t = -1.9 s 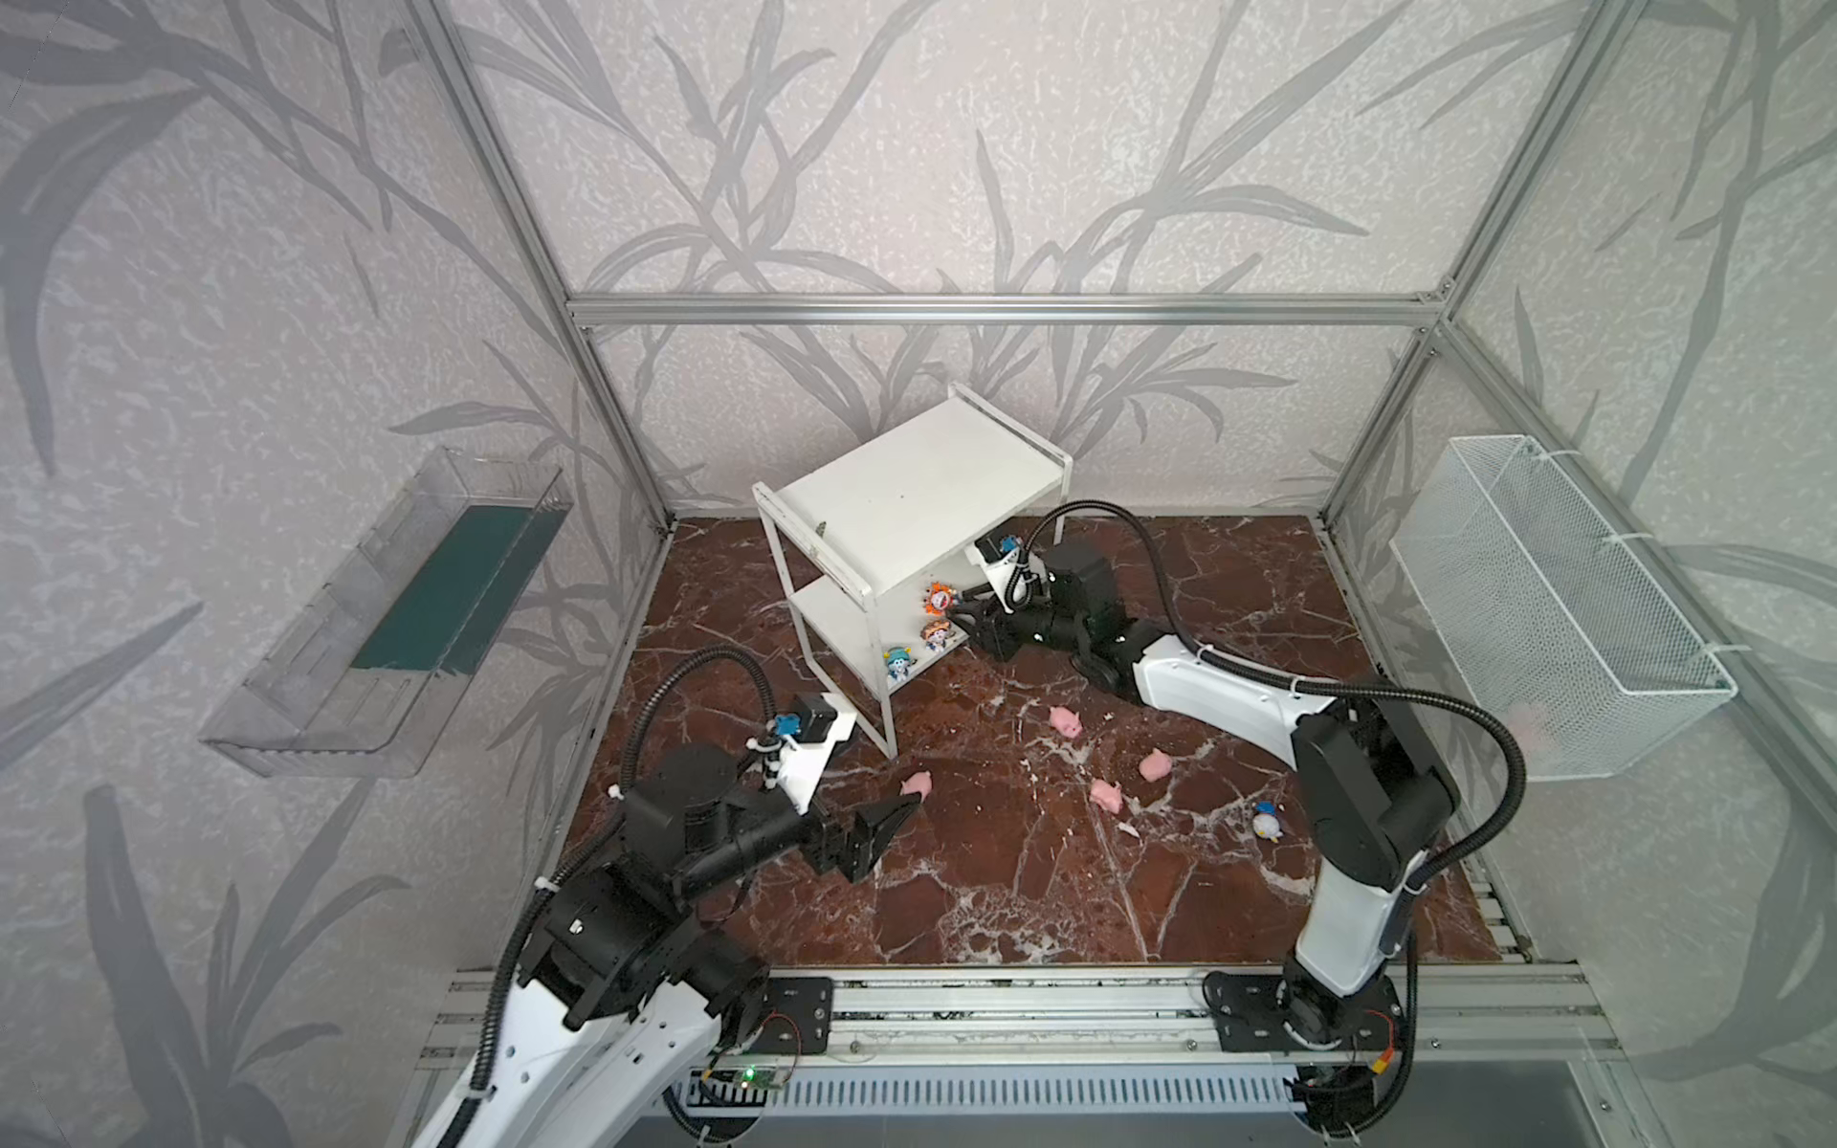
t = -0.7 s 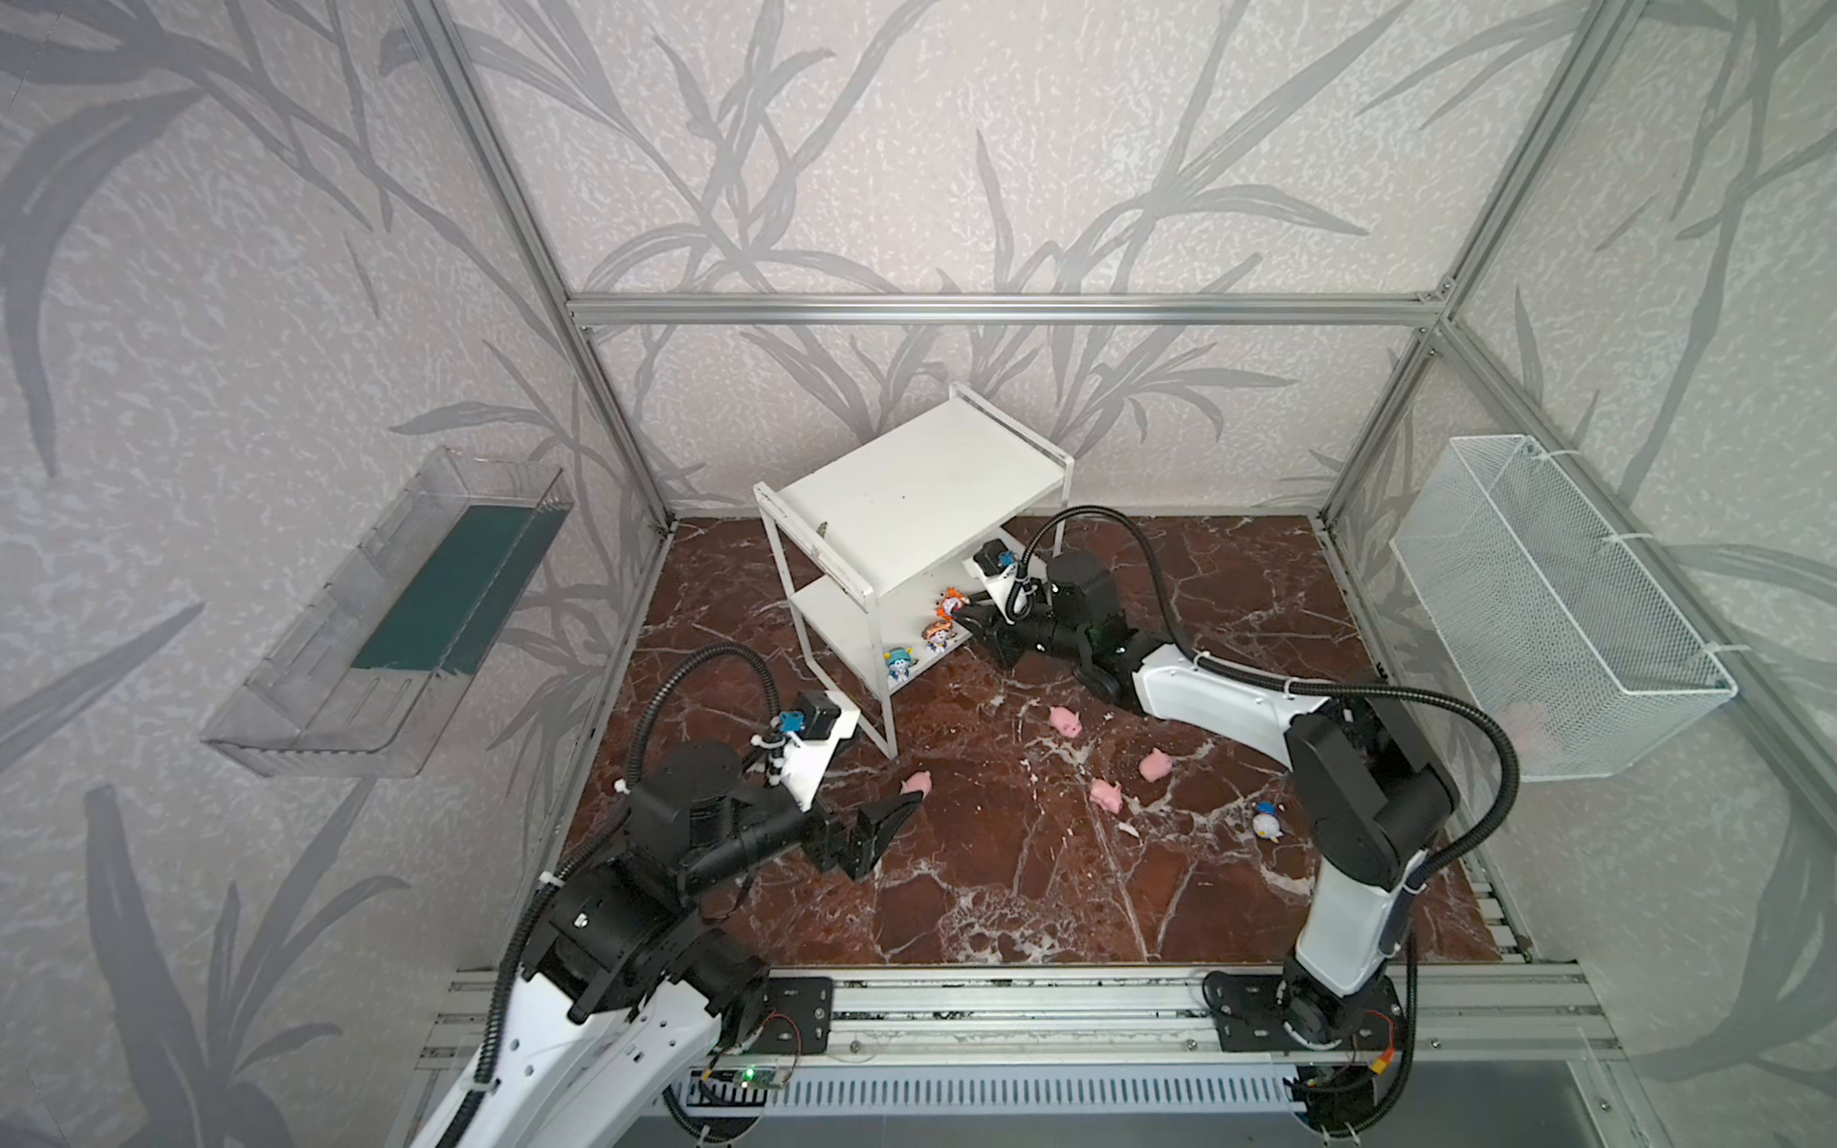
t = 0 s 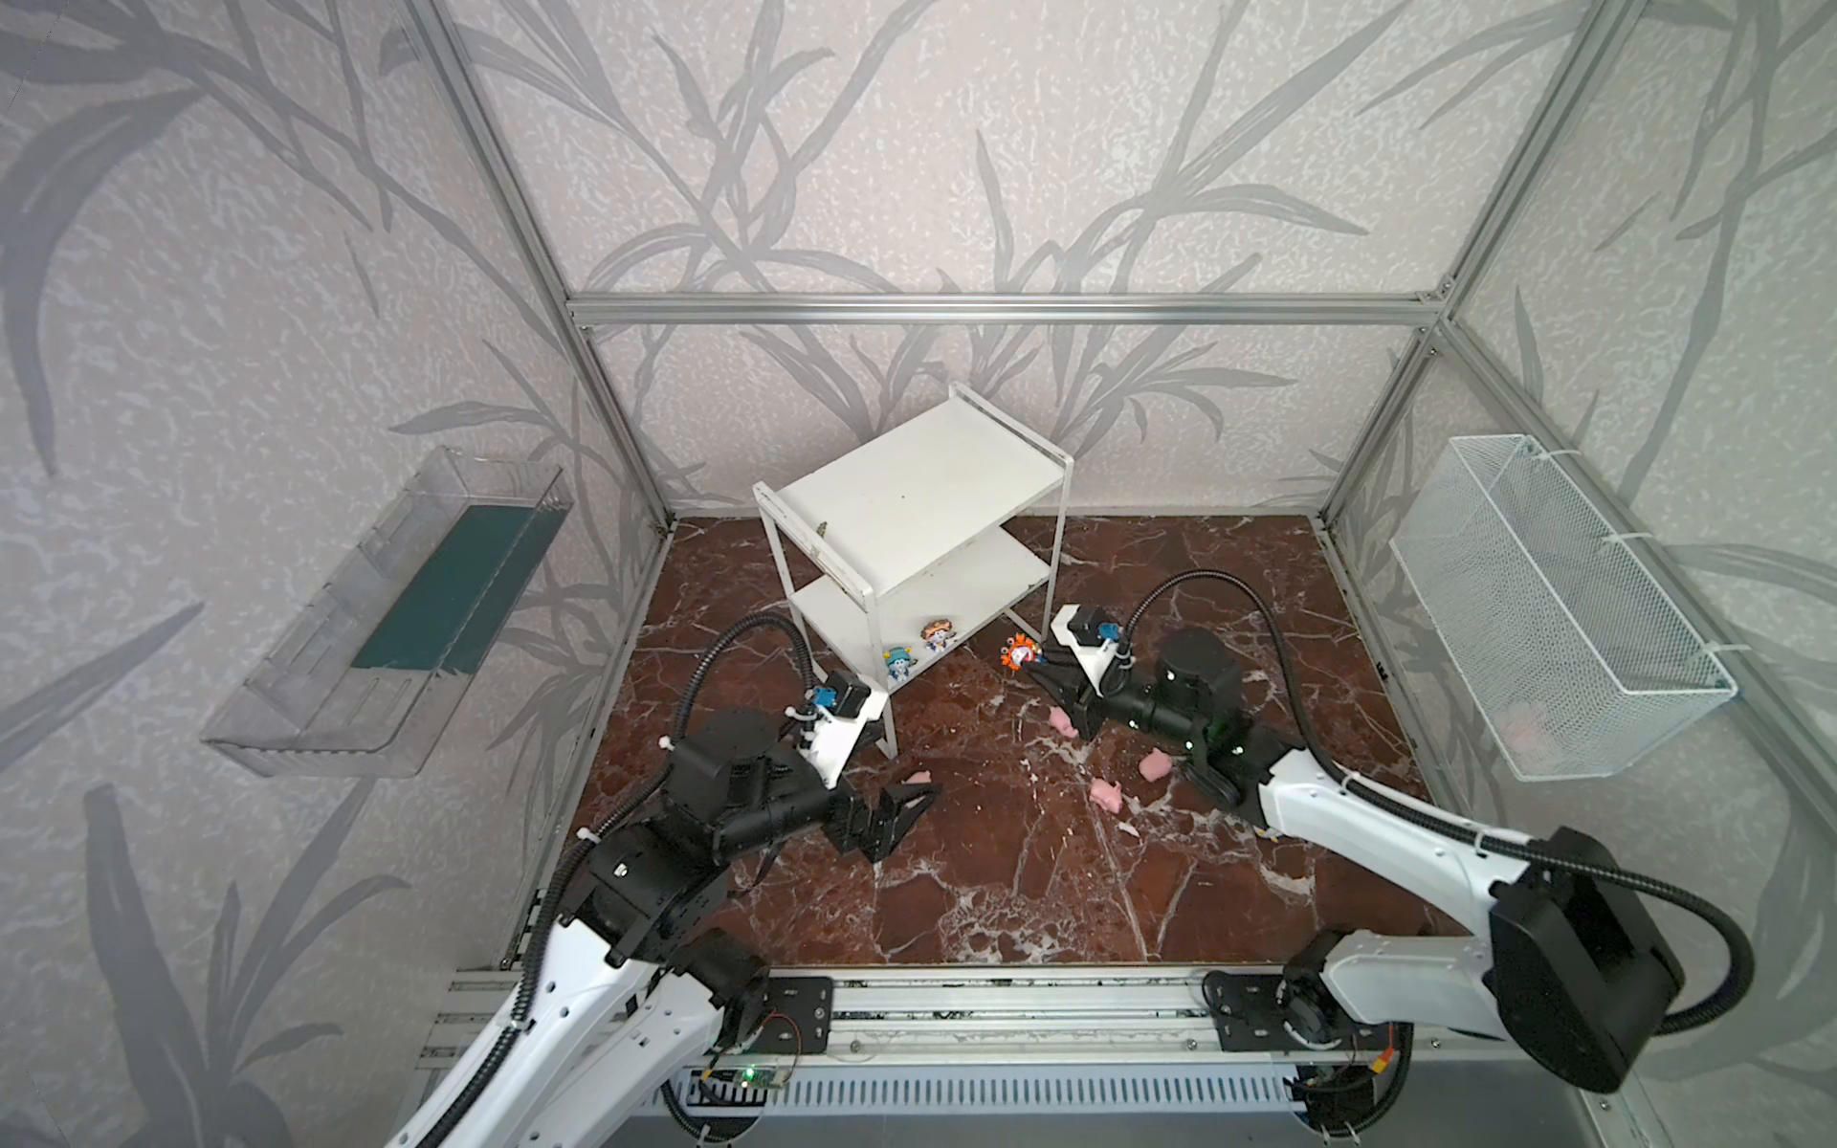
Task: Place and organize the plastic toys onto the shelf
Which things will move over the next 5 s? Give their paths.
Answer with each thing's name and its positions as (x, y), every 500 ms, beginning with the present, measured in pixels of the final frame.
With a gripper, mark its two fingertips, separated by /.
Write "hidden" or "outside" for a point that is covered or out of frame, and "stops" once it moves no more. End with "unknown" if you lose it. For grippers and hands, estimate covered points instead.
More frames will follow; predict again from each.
orange-haired figurine: (1019, 654) (973, 775) (965, 780) (957, 785) (959, 795) (956, 801) (953, 806) (952, 805) (950, 804) (960, 740) (977, 654)
robot's left gripper: (889, 731)/(940, 788) (922, 747)/(953, 796) (942, 772)/(956, 800) (944, 778)/(946, 783) (945, 784)/(945, 784) (945, 787)/(945, 787) (947, 794)/(947, 794) (946, 794)/(946, 795) (947, 795)/(947, 795) (892, 741)/(939, 809) (876, 735)/(929, 799)
robot's right gripper: (1023, 665)/(1031, 653) (983, 786)/(985, 768) (965, 795)/(968, 777) (963, 800)/(966, 781) (960, 815)/(965, 776) (951, 827)/(956, 769) (957, 832)/(956, 784) (953, 836)/(951, 796) (948, 824)/(947, 802) (976, 745)/(980, 727) (982, 638)/(991, 623)

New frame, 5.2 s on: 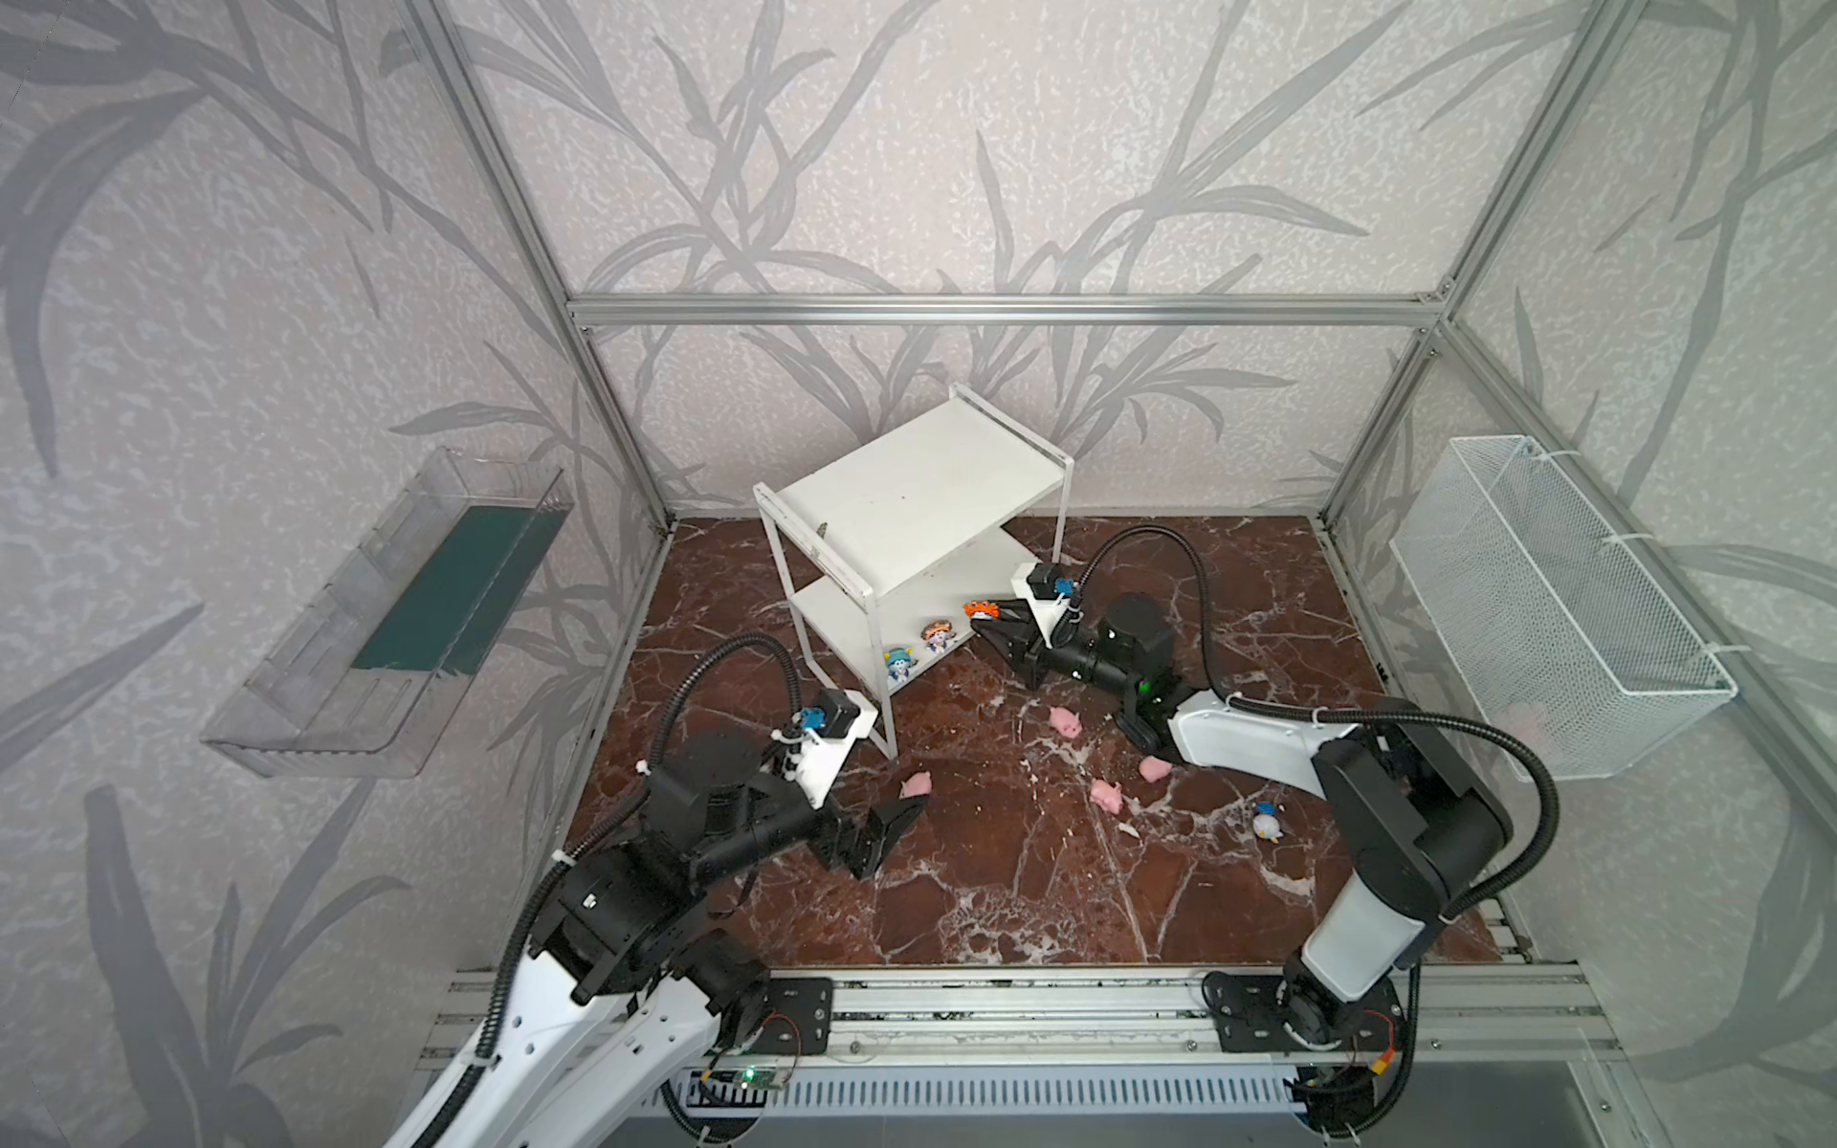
robot's right gripper: (974, 621)/(983, 608) (968, 613)/(979, 601) (967, 612)/(977, 600) (970, 609)/(982, 595) (969, 617)/(990, 594) (997, 648)/(1043, 602) (1063, 688)/(1119, 654) (1237, 730)/(1311, 766) (1222, 786)/(1288, 827) (1111, 794)/(1168, 808) (1125, 769)/(1173, 778)

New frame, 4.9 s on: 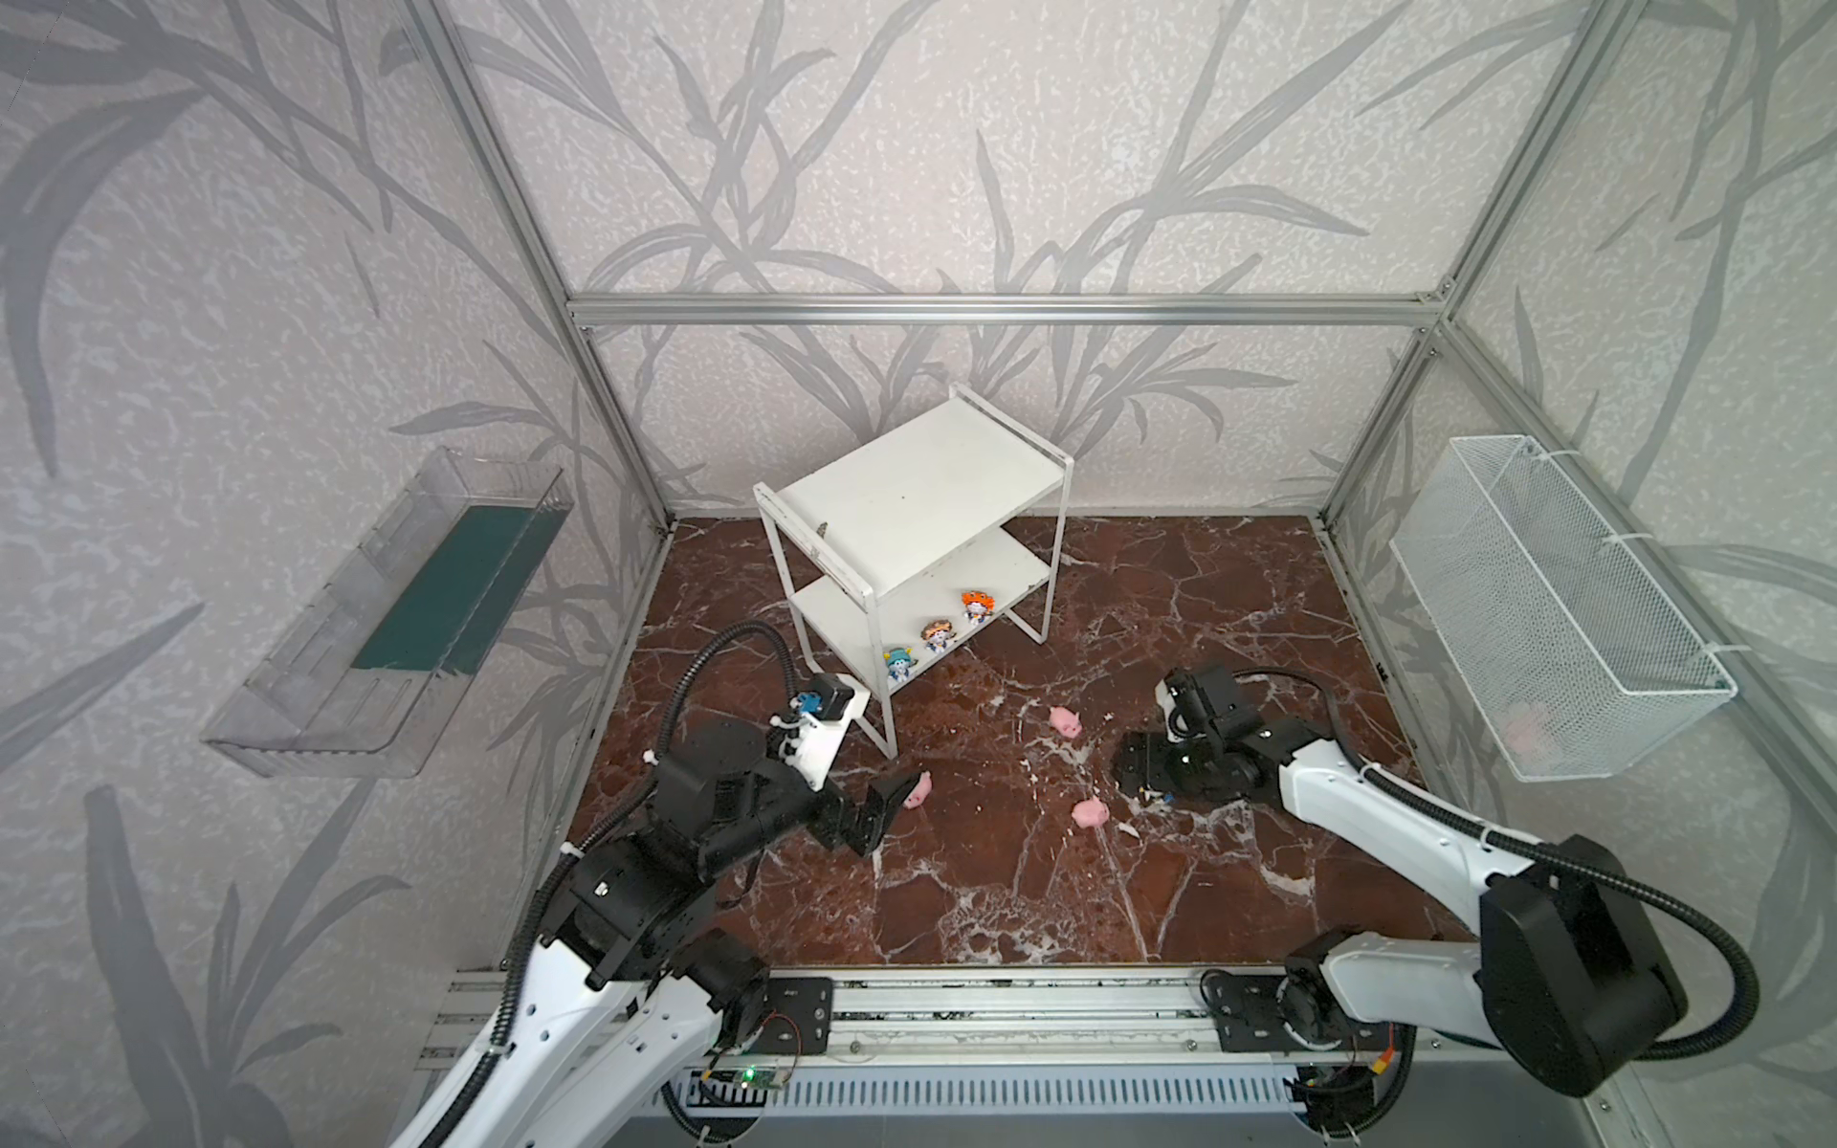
robot's right gripper: (1114, 769)/(1170, 779) (1121, 783)/(1159, 788) (1108, 790)/(1145, 788) (1110, 792)/(1127, 788) (1109, 778)/(1126, 772) (1099, 747)/(1116, 739) (1067, 779)/(1084, 770) (1021, 813)/(1069, 783) (1036, 856)/(1065, 829) (1051, 857)/(1076, 826) (1055, 847)/(1067, 829)

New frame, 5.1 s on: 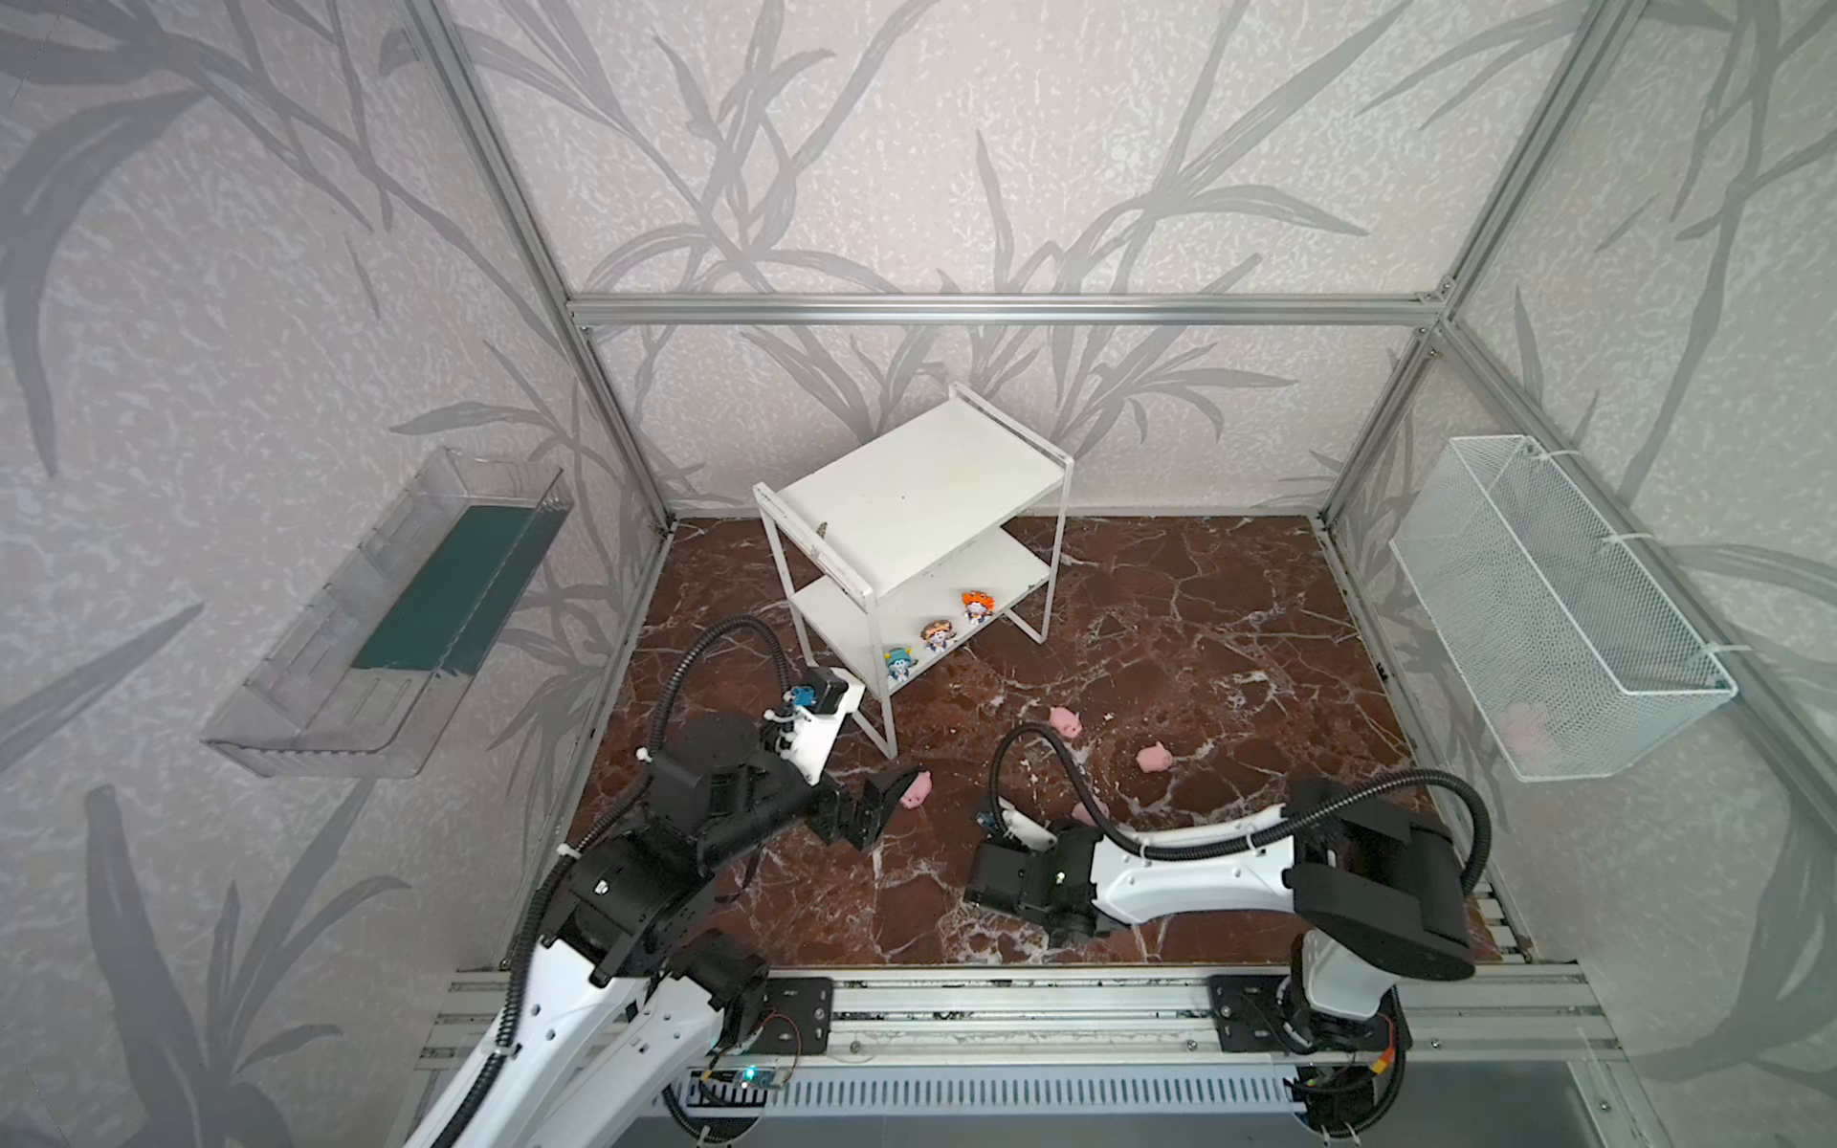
blue and white figurine: hidden (1028, 809) (1028, 809) hidden hidden hidden hidden hidden hidden (1041, 607) (1020, 588)
robot's right gripper: (1054, 848)/(1065, 832) (1046, 777)/(1055, 770) (1007, 818)/(1034, 776) (1015, 835)/(1035, 792) (1013, 819)/(1026, 784) (1026, 846)/(1041, 803) (1025, 817)/(1032, 792) (1025, 801)/(1031, 783) (1054, 711)/(1064, 701) (1034, 609)/(1039, 604) (1017, 590)/(1023, 584)

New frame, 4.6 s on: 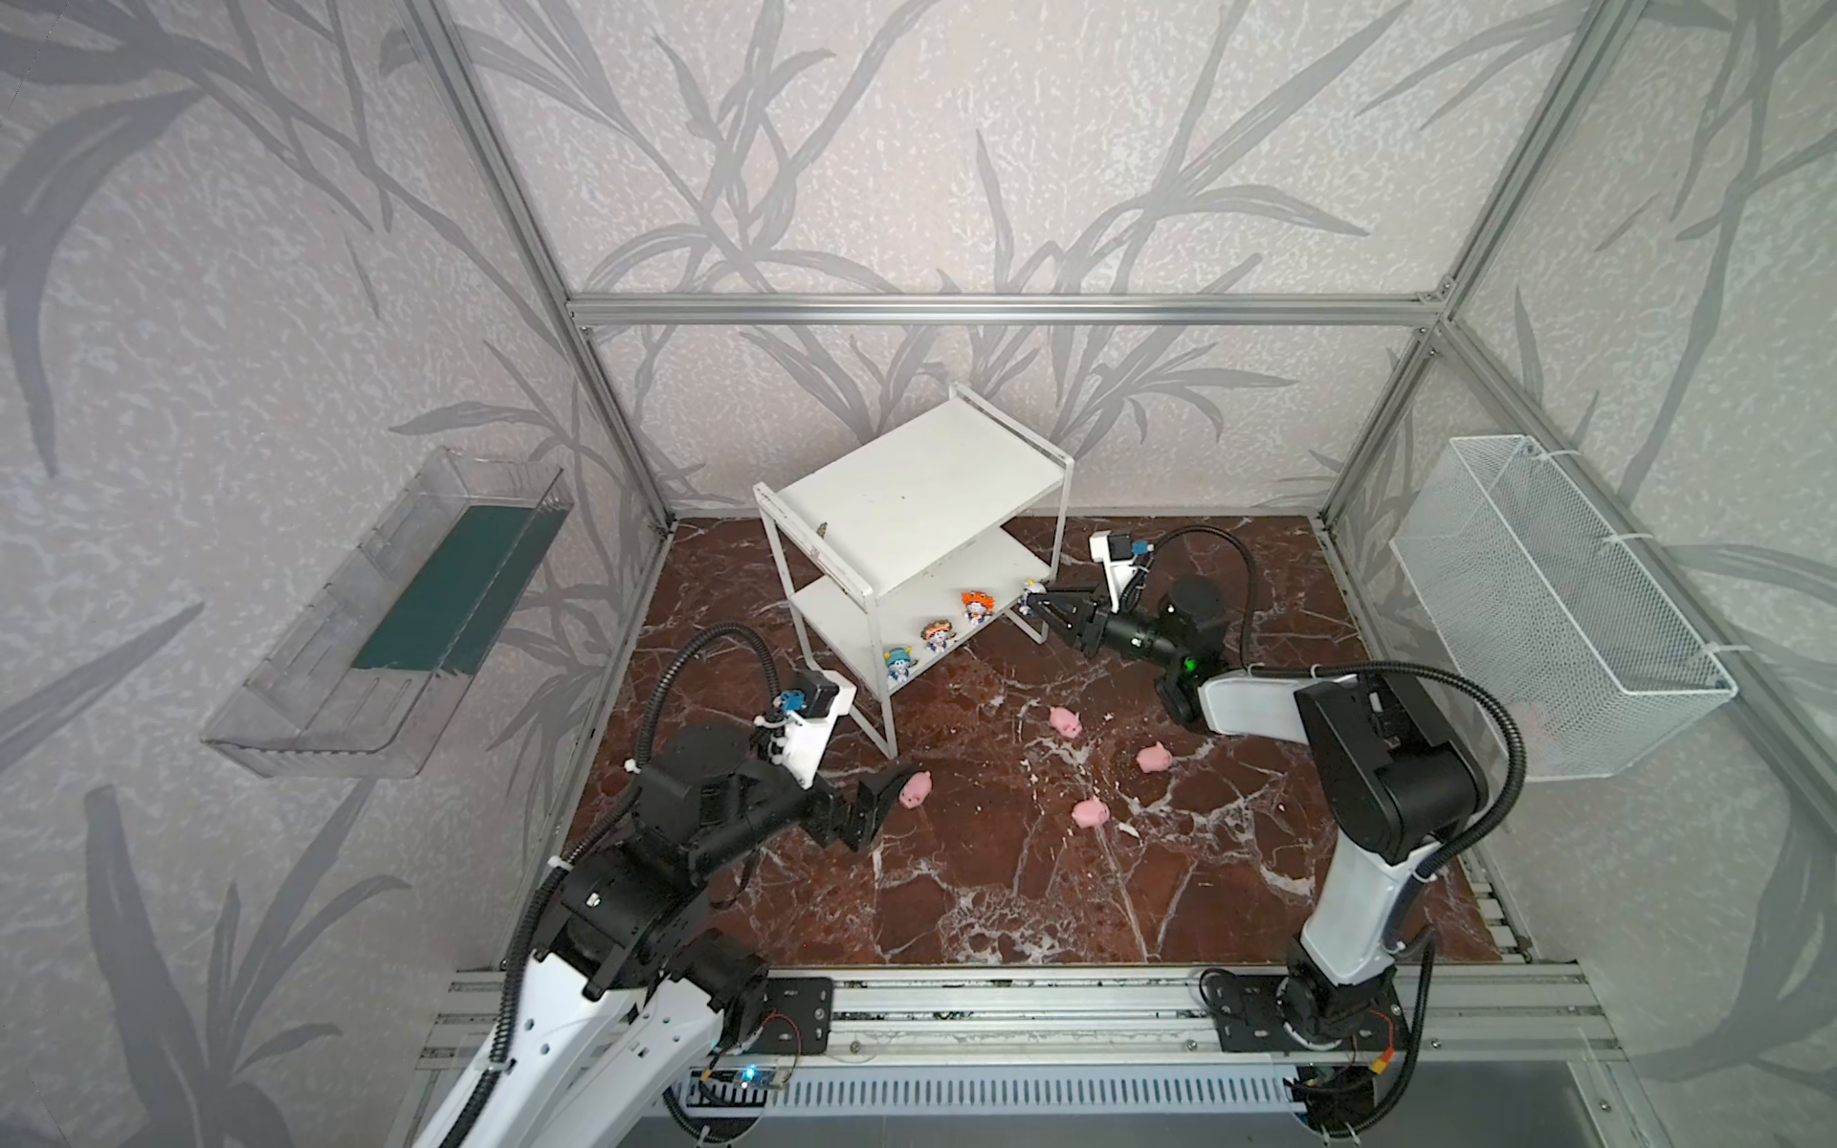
robot's right gripper: (1030, 599)/(1035, 593) (1012, 592)/(1018, 584) (1010, 587)/(1019, 580) (1011, 579)/(1022, 572) (1010, 585)/(1028, 575) (1020, 583)/(1040, 573) (1031, 583)/(1052, 574) (1040, 587)/(1073, 573) (1069, 718)/(1119, 701) (1134, 829)/(1154, 824) (1111, 807)/(1130, 802)

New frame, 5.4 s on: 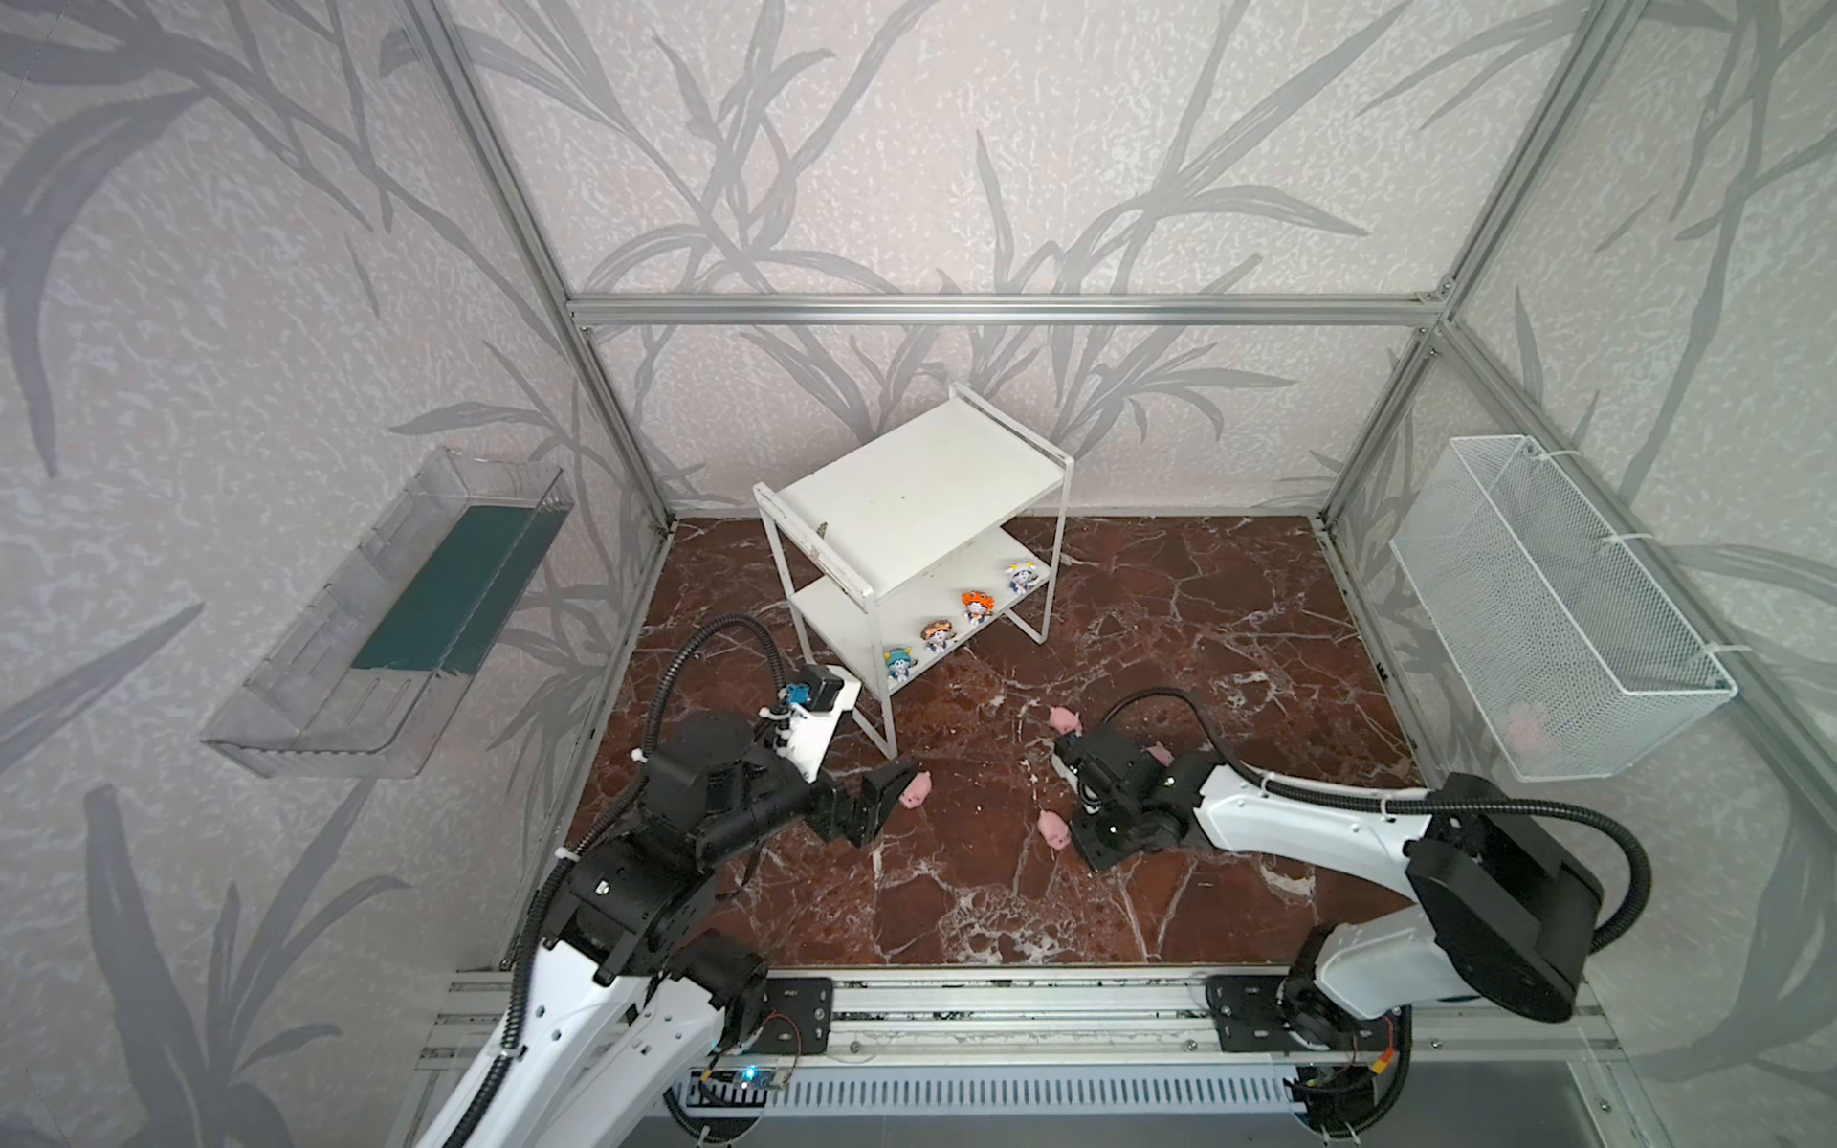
pink toy pig: (1053, 829) (1051, 827) hidden hidden (1025, 654) (965, 579) (921, 552) (894, 551) stops
robot's left gripper: (859, 713)/(917, 765) (903, 760)/(953, 813) (906, 771)/(955, 827) (880, 759)/(935, 815) (843, 749)/(908, 796) (824, 717)/(895, 766) (834, 659)/(906, 717) (828, 648)/(902, 708) (826, 669)/(901, 723) (853, 720)/(923, 748) (873, 767)/(937, 783)
robot's right gripper: (1076, 844)/(1093, 835) (1064, 857)/(1095, 837) (1042, 852)/(1073, 831) (1040, 821)/(1053, 811) (1022, 705)/(1034, 692) (969, 568)/(980, 552) (914, 557)/(924, 542) (888, 561)/(898, 545) (868, 563)/(884, 537) (876, 535)/(909, 487) (1023, 609)/(1070, 544)

